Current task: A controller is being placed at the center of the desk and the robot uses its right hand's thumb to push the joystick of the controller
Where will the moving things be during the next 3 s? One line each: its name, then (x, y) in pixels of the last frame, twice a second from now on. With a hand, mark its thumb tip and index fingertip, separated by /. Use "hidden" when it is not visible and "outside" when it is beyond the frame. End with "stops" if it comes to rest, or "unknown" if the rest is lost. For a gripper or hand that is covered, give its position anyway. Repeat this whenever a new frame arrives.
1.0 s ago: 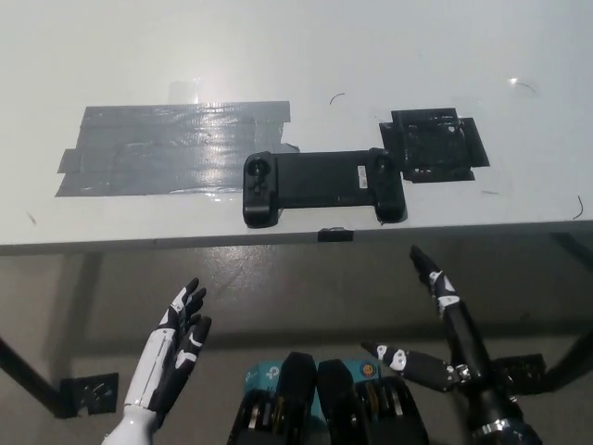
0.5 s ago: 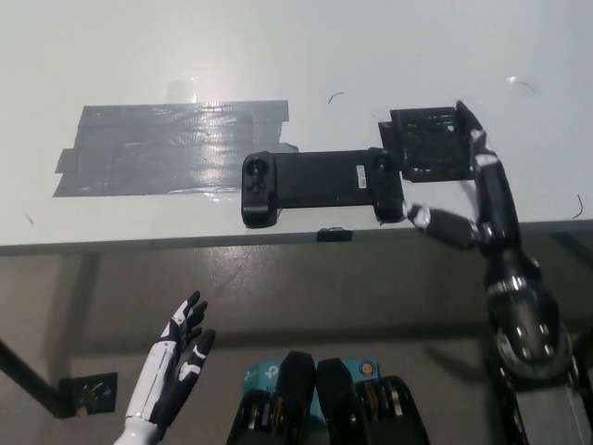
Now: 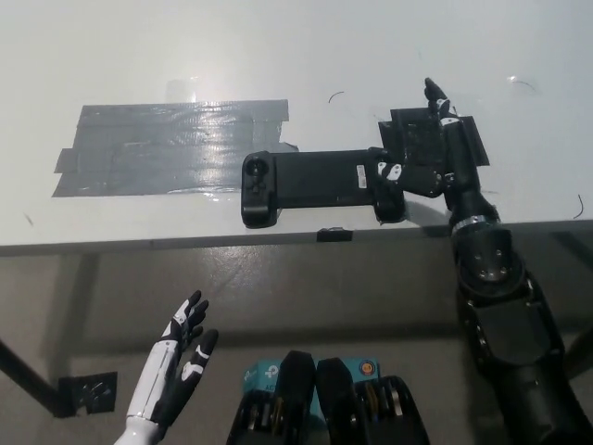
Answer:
left robot hand: (213, 332)/(198, 292) (221, 325)/(202, 284) (221, 322)/(202, 281) (221, 321)/(202, 281) (221, 325)/(201, 285) (217, 350)/(196, 308) (215, 355)/(196, 316)
right robot hand: (368, 166)/(428, 80) (353, 178)/(419, 104) (400, 135)/(433, 92) (414, 117)/(450, 70) (385, 161)/(452, 84) (378, 340)/(422, 255) (370, 374)/(410, 289)

